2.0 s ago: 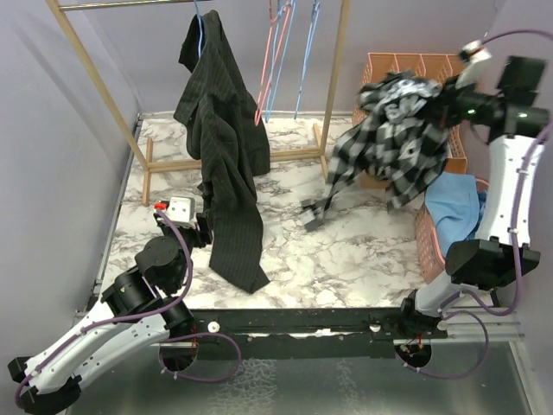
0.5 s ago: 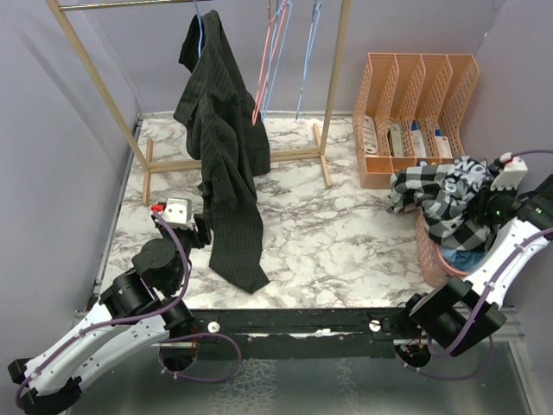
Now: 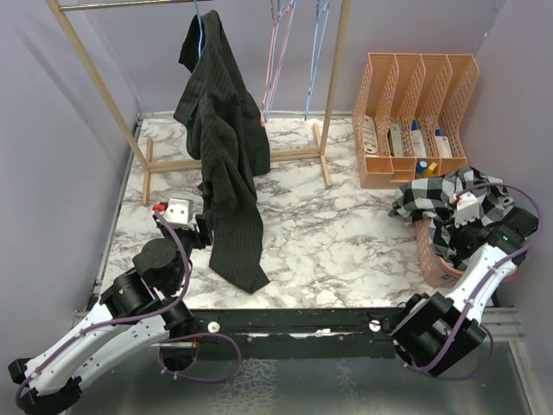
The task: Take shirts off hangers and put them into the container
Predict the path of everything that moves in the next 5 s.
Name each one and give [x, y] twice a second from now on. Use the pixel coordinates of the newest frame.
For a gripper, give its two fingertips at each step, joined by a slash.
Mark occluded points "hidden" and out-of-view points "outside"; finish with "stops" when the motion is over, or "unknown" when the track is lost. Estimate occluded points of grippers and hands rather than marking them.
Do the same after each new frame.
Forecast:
pink laundry basket: [462, 232] [462, 232] [462, 232] [462, 232] [462, 232] [462, 232] [462, 232] [462, 232] [464, 230] [468, 223] [472, 216]
robot's right gripper: [452, 241]/[452, 241] [445, 248]/[445, 248] [447, 243]/[470, 232] [473, 199]/[505, 193] [479, 182]/[508, 179] [472, 198]/[472, 198] [468, 211]/[468, 211] [445, 246]/[445, 246] [433, 259]/[433, 259] [446, 239]/[461, 231] [443, 205]/[465, 187]

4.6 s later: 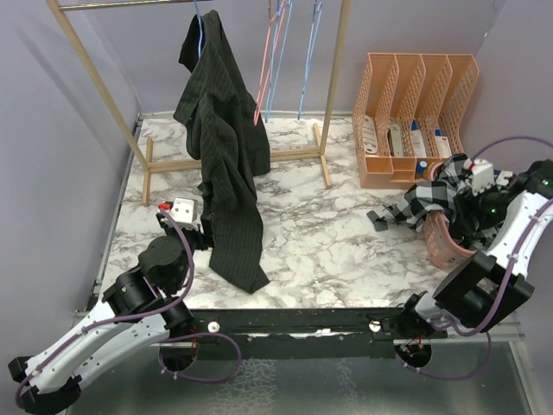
black-and-white plaid shirt: [454, 202] [462, 199] [467, 197] [468, 197] [470, 197] [467, 192] [468, 198] [468, 205] [468, 205] [470, 202] [472, 199]
robot's right gripper: [456, 225]/[474, 216] [428, 201]/[449, 181] [372, 218]/[386, 194] [378, 223]/[387, 198] [387, 224]/[388, 218] [418, 148]/[418, 148] [478, 186]/[478, 186] [447, 220]/[447, 220] [444, 212]/[457, 207] [437, 170]/[464, 153] [338, 192]/[349, 178]

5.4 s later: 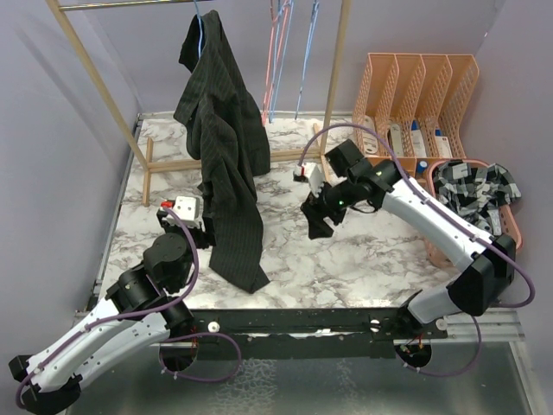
dark pinstriped shirt: [225, 147] [225, 147] [225, 147] [225, 147] [227, 148] [229, 149] [234, 148] [241, 148] [258, 158] [270, 162] [270, 157]
blue wire hanger: [201, 52] [201, 52] [201, 52] [202, 51] [203, 51] [207, 50] [216, 48] [227, 47] [248, 52] [262, 54] [262, 51]
robot's right gripper: [310, 235]/[318, 218] [269, 186]/[276, 166] [218, 103]/[239, 72] [201, 102]/[224, 76] [186, 115]/[207, 92] [203, 106]/[219, 94] [230, 85]/[240, 80] [233, 64]/[243, 58] [250, 46]/[260, 40] [244, 96]/[260, 83] [243, 66]/[263, 53]

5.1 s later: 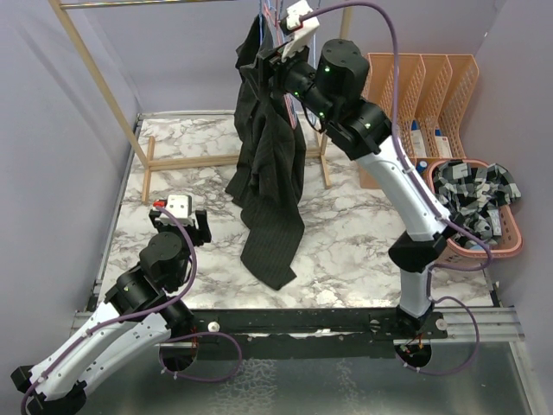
dark pinstriped shirt: [270, 156] [269, 151] [267, 145] [266, 144] [266, 145] [264, 138] [267, 138] [279, 151] [278, 170] [274, 172] [267, 158]
blue wire hanger: [262, 50] [262, 47] [262, 47] [260, 48] [258, 50] [254, 50] [258, 51] [272, 78] [261, 102] [254, 98] [253, 75]
wooden clothes rack: [215, 89] [215, 89] [215, 89] [215, 89] [215, 89] [215, 89] [215, 89] [214, 93] [214, 105] [214, 103] [215, 94]
robot's left gripper: [179, 209]/[204, 210] [181, 209]/[205, 210] [181, 209]/[205, 210] [181, 209]/[206, 210] [181, 209]/[206, 210] [181, 209]/[206, 210] [181, 209]/[206, 210] [183, 205]/[218, 209] [218, 158]/[254, 172] [212, 175]/[246, 188] [208, 200]/[238, 211]
robot's right gripper: [241, 67]/[261, 54] [254, 71]/[269, 64] [270, 71]/[287, 63] [269, 78]/[285, 71] [269, 103]/[277, 99] [276, 89]/[276, 89] [280, 67]/[280, 67] [303, 105]/[303, 105] [335, 162]/[335, 162] [305, 132]/[305, 132] [287, 108]/[287, 108]

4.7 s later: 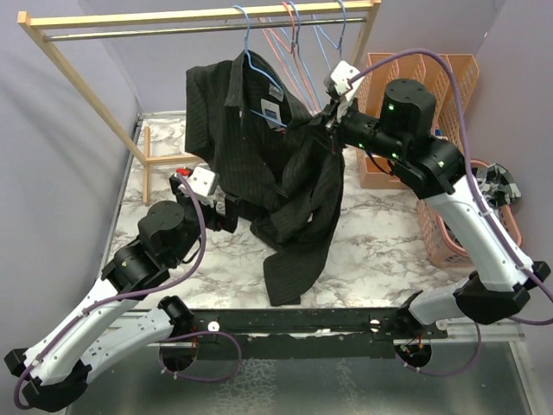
dark pinstriped shirt: [273, 166] [264, 154] [263, 142] [282, 150] [302, 157] [317, 214] [324, 236] [320, 229] [303, 205] [289, 187] [289, 192]
blue wire hanger: [255, 88] [251, 67] [251, 50] [269, 70] [288, 90] [294, 164] [297, 196] [292, 188] [278, 157] [268, 133] [275, 140]
robot's left gripper: [210, 185]/[242, 198] [208, 205]/[237, 216] [210, 215]/[238, 225] [210, 214]/[239, 223] [208, 203]/[240, 215] [223, 158]/[252, 178] [238, 178]/[263, 202] [258, 193]/[258, 193] [236, 181]/[236, 182] [229, 176]/[229, 176] [243, 190]/[243, 190]
robot's right gripper: [301, 124]/[301, 124] [285, 100]/[285, 100] [286, 73]/[286, 73] [304, 60]/[304, 60] [346, 118]/[346, 118] [353, 206]/[353, 206] [358, 214]/[358, 214] [363, 217]/[363, 217] [368, 207]/[387, 176] [362, 175]/[383, 147] [337, 166]/[353, 144]

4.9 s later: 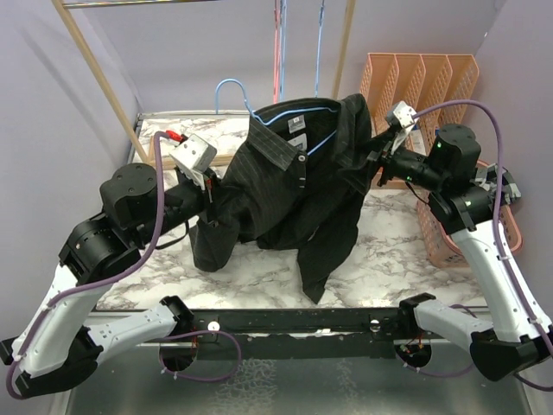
dark pinstriped shirt: [289, 192] [282, 196] [285, 208] [290, 225] [273, 244] [281, 247] [280, 244] stops
blue wire hanger: [276, 138] [267, 149] [265, 170] [268, 195] [283, 190] [305, 206] [295, 191] [293, 132] [280, 60] [247, 53] [230, 46]
robot's left gripper: [242, 187]/[243, 188] [234, 199]/[234, 200] [221, 219]/[222, 219] [216, 233]/[217, 233] [230, 222]/[231, 223] [253, 226]/[253, 227] [245, 205]/[255, 219] [201, 203]/[220, 211] [196, 215]/[211, 219] [204, 213]/[217, 216] [202, 212]/[215, 215]
robot's right gripper: [338, 168]/[354, 147] [345, 152]/[347, 150] [380, 121]/[380, 121] [359, 131]/[365, 124] [371, 182]/[384, 153] [366, 211]/[369, 180] [362, 200]/[362, 200] [366, 156]/[366, 156] [342, 94]/[342, 94] [309, 67]/[309, 67] [276, 77]/[276, 77]

